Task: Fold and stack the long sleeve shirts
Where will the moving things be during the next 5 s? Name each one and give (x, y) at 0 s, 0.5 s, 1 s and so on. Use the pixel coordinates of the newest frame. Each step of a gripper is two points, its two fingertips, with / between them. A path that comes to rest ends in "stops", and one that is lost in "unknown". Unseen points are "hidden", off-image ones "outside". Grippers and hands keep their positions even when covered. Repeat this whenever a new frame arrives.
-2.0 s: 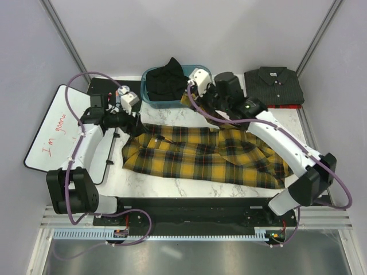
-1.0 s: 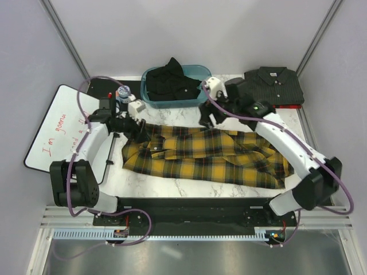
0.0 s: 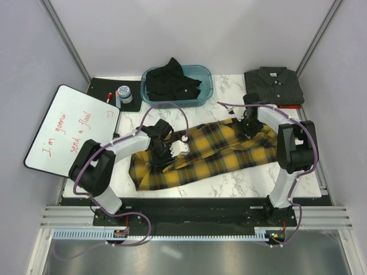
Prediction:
yellow plaid long sleeve shirt: (206, 154) (211, 153) (215, 151) (217, 153) (217, 158) (216, 160) (221, 158) stops
robot's left gripper: (163, 162)/(164, 169) (150, 141)/(158, 149) (144, 143)/(153, 150) (159, 175)/(158, 183) (181, 192)/(179, 199) (189, 177)/(187, 186) (164, 157)/(164, 169) (204, 193)/(200, 202) (165, 189)/(164, 192) (157, 165)/(152, 185) (151, 161)/(149, 181)
robot's right gripper: (249, 140)/(254, 135) (231, 131)/(238, 124) (207, 153)/(212, 148) (216, 156)/(222, 149) (247, 142)/(255, 137) (244, 142)/(252, 138) (224, 154)/(230, 148) (225, 153)/(231, 148) (226, 154)/(232, 149) (222, 149)/(229, 142) (202, 161)/(206, 155)

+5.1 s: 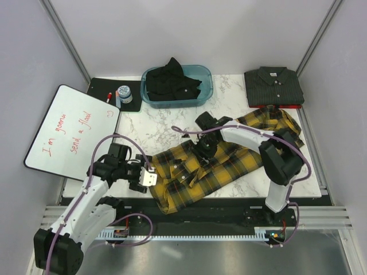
yellow plaid long sleeve shirt: (221, 159) (220, 159) (212, 164) (200, 172) (192, 170) (194, 168) (209, 170) (213, 168) stops
robot's left gripper: (152, 163)/(149, 183) (172, 153)/(169, 166) (184, 161)/(183, 169) (167, 178)/(165, 185) (165, 174)/(164, 181) (176, 181)/(176, 186) (204, 188)/(204, 192) (189, 161)/(185, 183) (170, 189)/(158, 206) (179, 195)/(164, 210) (180, 201)/(167, 213)
robot's right gripper: (201, 166)/(205, 160) (216, 146)/(222, 140) (240, 140)/(248, 136) (241, 142)/(247, 139) (223, 125)/(227, 122) (218, 118)/(222, 114) (228, 108)/(235, 101) (233, 120)/(244, 102) (235, 209)/(223, 190) (237, 221)/(220, 208) (232, 223)/(223, 217)

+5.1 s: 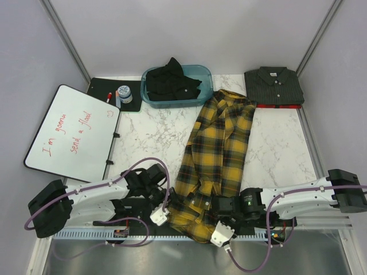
yellow plaid long sleeve shirt: (214, 167) (214, 167) (216, 156) (219, 144) (219, 140) (220, 139) (218, 149) (207, 158) (200, 160) stops
robot's left gripper: (180, 203)/(168, 214) (177, 207)/(177, 207) (184, 189)/(184, 189) (195, 155)/(195, 155) (199, 147)/(198, 147) (199, 145)/(199, 146) (194, 163)/(194, 163) (181, 186)/(181, 186) (165, 174)/(166, 176) (167, 153)/(171, 166) (174, 163)/(177, 174)
robot's right gripper: (230, 223)/(223, 218) (225, 222)/(225, 222) (221, 204)/(221, 204) (233, 166)/(233, 166) (237, 169)/(237, 169) (241, 167)/(241, 166) (240, 175)/(240, 171) (233, 189)/(232, 185) (226, 178)/(228, 171) (229, 164)/(236, 156) (234, 165)/(238, 157)

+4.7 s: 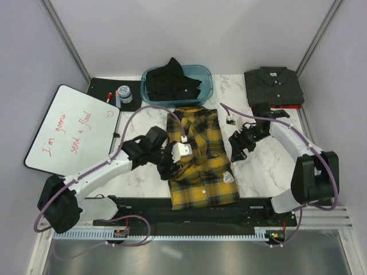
robot's left gripper: (174, 161)/(177, 176) (171, 156)/(173, 161) (174, 156)/(178, 169) (177, 160)/(177, 160) (172, 165)/(173, 168) (169, 162)/(171, 167) (180, 128)/(183, 133) (174, 129)/(176, 131) (167, 139)/(171, 149) (167, 170)/(170, 175) (170, 148)/(174, 157)
robot's right gripper: (231, 160)/(237, 150) (231, 166)/(236, 157) (221, 162)/(225, 157) (215, 157)/(215, 157) (215, 163)/(215, 163) (212, 167)/(215, 163) (214, 128)/(216, 126) (211, 122)/(214, 120) (209, 122)/(212, 119) (210, 172)/(211, 170) (206, 157)/(208, 154)

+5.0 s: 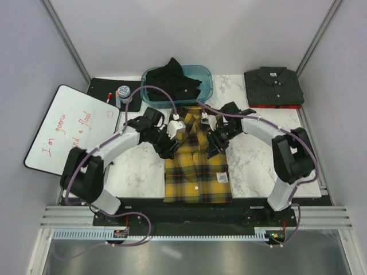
yellow plaid long sleeve shirt: (197, 156) (197, 156) (197, 152) (198, 151) (199, 152) (199, 167) (198, 173) (194, 164) (193, 175) (193, 182) (193, 182)
robot's left gripper: (170, 149)/(174, 157) (164, 152)/(169, 169) (176, 180)/(173, 197) (191, 192)/(187, 204) (194, 196)/(193, 197) (193, 214)/(193, 214) (198, 184)/(198, 184) (189, 159)/(189, 159) (189, 178)/(189, 178) (190, 174)/(188, 184) (194, 178)/(191, 187)
robot's right gripper: (207, 158)/(210, 155) (193, 193)/(194, 192) (190, 173)/(190, 172) (192, 173)/(193, 172) (193, 174)/(194, 174) (194, 153)/(195, 150) (199, 142)/(201, 139) (200, 146)/(202, 144) (202, 163)/(203, 160) (202, 144)/(204, 140) (201, 146)/(204, 143)

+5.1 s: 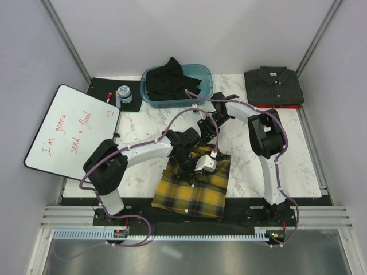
yellow plaid long sleeve shirt: (193, 182) (195, 181) (196, 172) (197, 167) (196, 164) (196, 161) stops
robot's left gripper: (193, 182)/(192, 184) (197, 170)/(197, 170) (198, 150)/(198, 150) (200, 143)/(200, 143) (199, 142)/(199, 142) (192, 138)/(192, 142) (191, 132)/(192, 139) (203, 125)/(203, 136) (206, 130)/(207, 141) (206, 130)/(207, 141) (206, 136)/(206, 136)
robot's right gripper: (202, 146)/(204, 143) (202, 147)/(204, 145) (202, 147)/(203, 146) (203, 148)/(204, 147) (202, 141)/(203, 139) (213, 114)/(218, 111) (232, 153)/(234, 154) (230, 151)/(230, 152) (225, 156)/(227, 157) (223, 158)/(225, 160) (222, 161)/(222, 161)

